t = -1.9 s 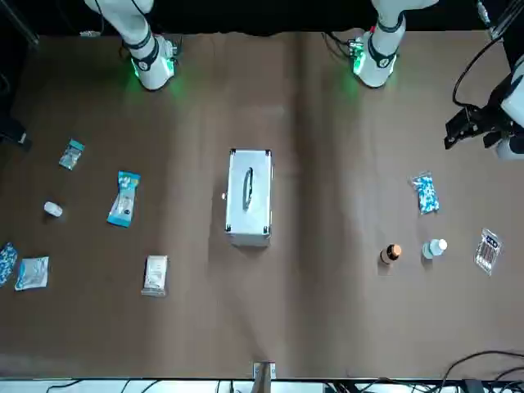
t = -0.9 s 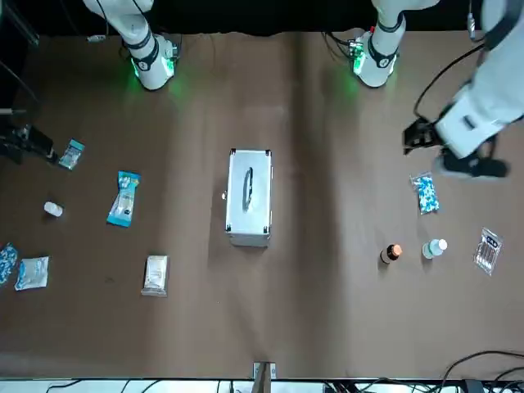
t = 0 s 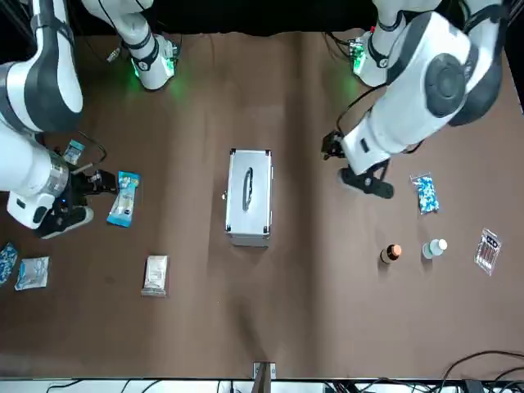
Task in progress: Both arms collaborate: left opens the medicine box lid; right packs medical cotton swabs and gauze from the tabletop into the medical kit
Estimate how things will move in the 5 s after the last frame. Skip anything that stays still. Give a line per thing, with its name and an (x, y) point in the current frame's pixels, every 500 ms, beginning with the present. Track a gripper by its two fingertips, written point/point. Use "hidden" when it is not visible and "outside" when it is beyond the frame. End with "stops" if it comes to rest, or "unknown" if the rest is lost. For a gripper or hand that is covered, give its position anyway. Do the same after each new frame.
left gripper: (112, 194)/(119, 188) (125, 197)/(135, 185) (129, 223)/(140, 188) (153, 220)/(159, 185) (178, 217)/(179, 182) (203, 212)/(201, 177) (219, 208)/(217, 175) (226, 207)/(224, 175) (227, 205)/(226, 174) (228, 202)/(228, 177) (228, 200)/(228, 186)
right gripper: (324, 160)/(328, 150) (278, 167)/(283, 158) (244, 182)/(257, 179) (244, 185)/(256, 183) (244, 189)/(254, 188) stops

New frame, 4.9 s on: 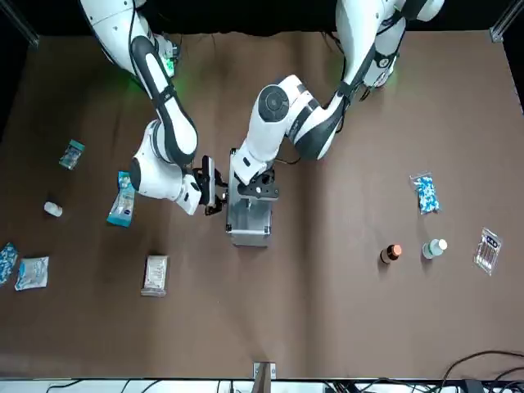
silver medicine box lid with handle: (249, 192) (251, 190) (253, 188) (258, 185) (265, 183) (269, 182) (272, 182) (277, 182) (282, 182) stops
left gripper: (228, 200)/(228, 186) (228, 199)/(228, 188) (228, 198)/(228, 191) (228, 198)/(228, 191) (228, 198)/(228, 191) (228, 198)/(228, 191) (228, 198)/(228, 191) (228, 198)/(228, 191) (228, 198)/(228, 191) (228, 199)/(228, 188) (220, 196)/(219, 173)
right gripper: (246, 190)/(251, 190) (250, 188)/(255, 188) (255, 185)/(260, 185) (263, 182)/(268, 183) (275, 181)/(279, 182) (280, 181)/(284, 183) (285, 182)/(289, 183) (290, 183)/(296, 186) (296, 185)/(303, 188) (333, 191)/(341, 185) (379, 186)/(388, 176)

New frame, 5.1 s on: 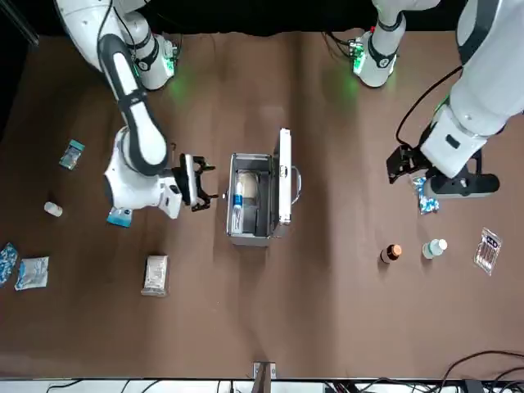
left gripper: (218, 196)/(215, 168) (169, 214)/(167, 177) (103, 238)/(112, 199) (69, 233)/(84, 198) (48, 218)/(69, 195) (61, 206)/(75, 196) (84, 200)/(91, 196) (105, 199)/(112, 196) (117, 199)/(126, 196) (118, 200)/(131, 198) (119, 201)/(135, 200)
right gripper: (391, 183)/(400, 174) (411, 185)/(420, 175) (403, 181)/(414, 171) (402, 179)/(413, 170) (407, 181)/(417, 171) (419, 180)/(428, 171) (427, 180)/(436, 170) (426, 178)/(435, 169) (425, 177)/(434, 167) stops

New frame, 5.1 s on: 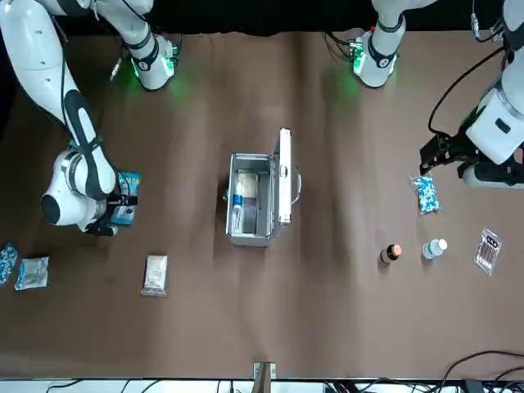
long blue cotton swab packet: (125, 199) (130, 197) (140, 205) (187, 208) (234, 188) (251, 183) (252, 204) (253, 209) stops
left gripper: (120, 201)/(137, 201) (128, 203)/(134, 201) (138, 214)/(144, 212) (186, 215)/(191, 213) (236, 194)/(241, 192) (255, 185)/(260, 182) (247, 195)/(260, 192) (214, 217)/(228, 213) (177, 241)/(190, 238) (140, 265)/(152, 262) (150, 266)/(165, 263)
right gripper: (421, 175)/(431, 165) (412, 176)/(422, 166) (413, 175)/(423, 165) (414, 176)/(424, 166) (414, 176)/(424, 166) (415, 176)/(425, 166) (415, 179)/(425, 169) (414, 182)/(424, 172) (414, 185)/(423, 175) stops

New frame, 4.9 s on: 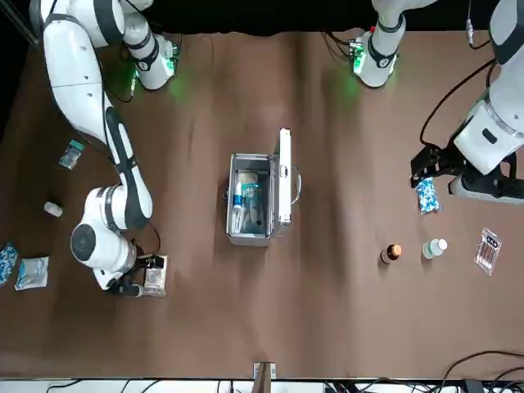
white gauze packet: (155, 276) (155, 276) (156, 276) (164, 274) (184, 264) (205, 232) (242, 201) (250, 199) (253, 206) stops
left gripper: (150, 265)/(164, 263) (153, 267)/(169, 265) (159, 268)/(167, 265) (168, 266)/(174, 264) (188, 257)/(194, 255) (210, 226)/(215, 224) (247, 195)/(252, 193) (251, 192)/(259, 190) (240, 202)/(253, 200) (186, 231)/(197, 230) (122, 231)/(131, 230)
right gripper: (412, 188)/(422, 178) (417, 190)/(426, 180) (418, 192)/(427, 182) (423, 194)/(431, 184) (423, 195)/(431, 185) (425, 195)/(433, 185) (429, 197)/(437, 187) stops

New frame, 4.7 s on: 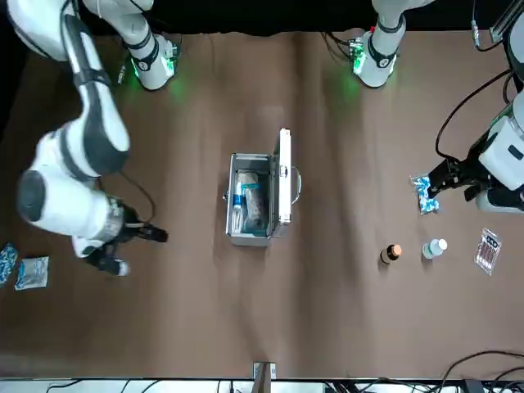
left gripper: (158, 237)/(168, 237) (90, 225)/(99, 225) (77, 208)/(86, 208) (69, 191)/(77, 190) (66, 171)/(74, 170) (69, 158)/(77, 156) (67, 156)/(75, 154) stops

